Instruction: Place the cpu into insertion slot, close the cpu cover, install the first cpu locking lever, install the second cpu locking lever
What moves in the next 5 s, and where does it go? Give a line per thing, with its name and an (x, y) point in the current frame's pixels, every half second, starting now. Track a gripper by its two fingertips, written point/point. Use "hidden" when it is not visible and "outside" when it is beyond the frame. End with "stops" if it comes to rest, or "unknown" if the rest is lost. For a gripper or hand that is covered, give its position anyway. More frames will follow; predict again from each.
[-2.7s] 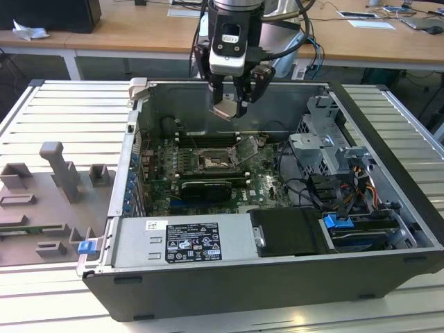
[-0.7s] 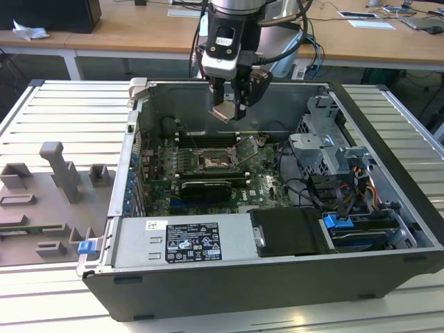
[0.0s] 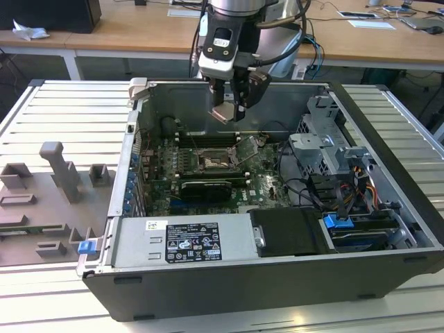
silver CPU chip: (225, 112) (225, 112) (225, 113) (224, 113) (224, 113) (224, 114) (223, 115) (222, 118) (221, 120) (221, 124) (220, 129)
gripper: (237, 122)/(220, 110) (237, 123)/(220, 110) (237, 123)/(220, 111) (237, 123)/(221, 111) (236, 124)/(221, 111) (236, 124)/(222, 111) (236, 126)/(222, 112) (232, 129)/(221, 115) (232, 131)/(221, 116) (231, 135)/(221, 120) (230, 140)/(223, 125)

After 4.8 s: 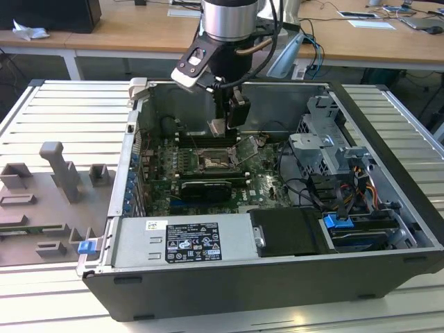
silver CPU chip: (220, 127) (219, 132) (219, 135) (219, 137) (219, 141) (219, 144) (218, 146) (216, 148) (215, 150) stops
gripper: (230, 139)/(222, 123) (228, 145)/(223, 130) (226, 146)/(222, 131) (225, 150)/(223, 135) (224, 154)/(223, 139) (224, 157)/(222, 142) (224, 159)/(221, 144) (222, 160)/(219, 145) stops

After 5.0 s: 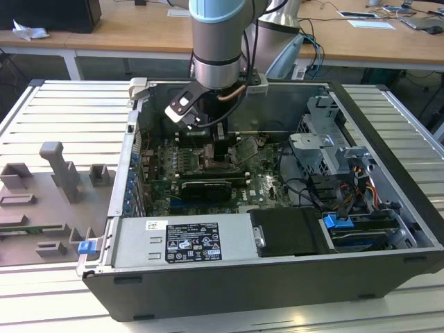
metal CPU socket cover: (243, 151) (243, 151) (243, 151) (243, 150) (241, 149) (237, 148) (234, 148) stops

